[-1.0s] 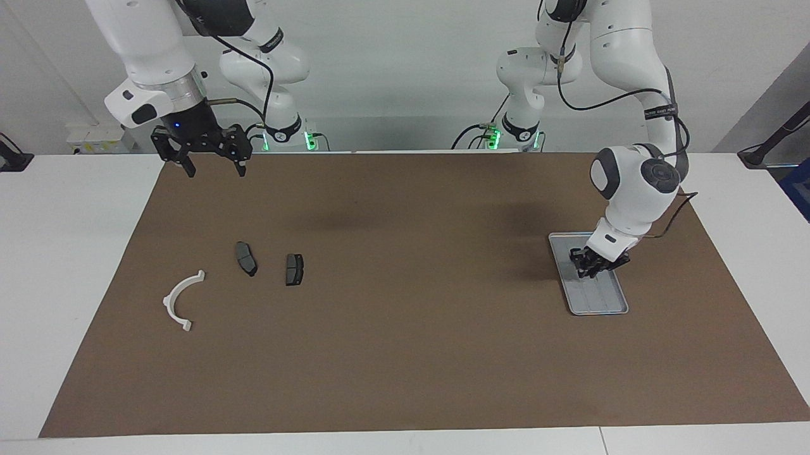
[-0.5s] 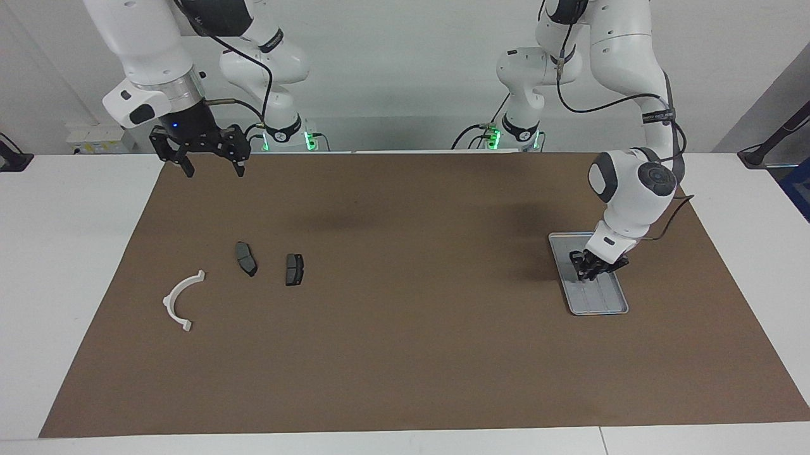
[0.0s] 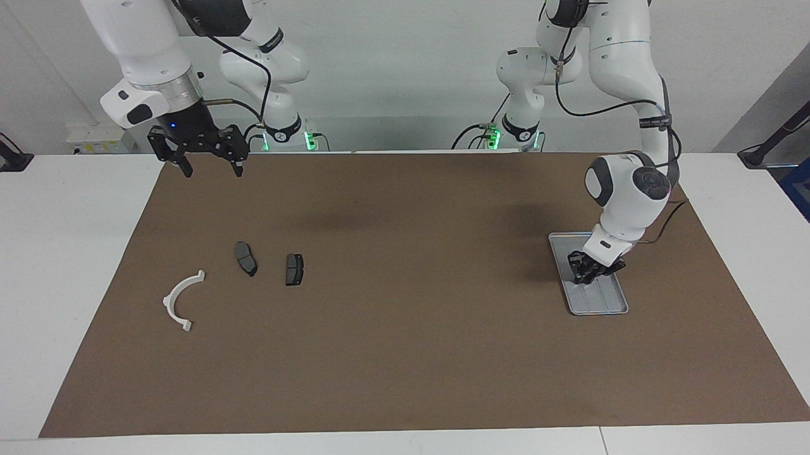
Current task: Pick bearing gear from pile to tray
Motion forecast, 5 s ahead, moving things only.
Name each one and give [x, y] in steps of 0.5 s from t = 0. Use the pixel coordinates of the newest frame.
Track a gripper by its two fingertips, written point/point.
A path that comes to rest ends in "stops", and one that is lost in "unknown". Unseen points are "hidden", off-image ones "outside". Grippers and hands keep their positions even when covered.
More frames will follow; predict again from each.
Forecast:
robot's left gripper: [579, 281]/[588, 281] [579, 281]/[587, 281] [576, 282]/[590, 282] [584, 283]/[599, 283] [591, 266]/[617, 266] [599, 210]/[637, 208] [611, 178]/[650, 175] [615, 173]/[654, 170] [612, 169]/[651, 166] stops

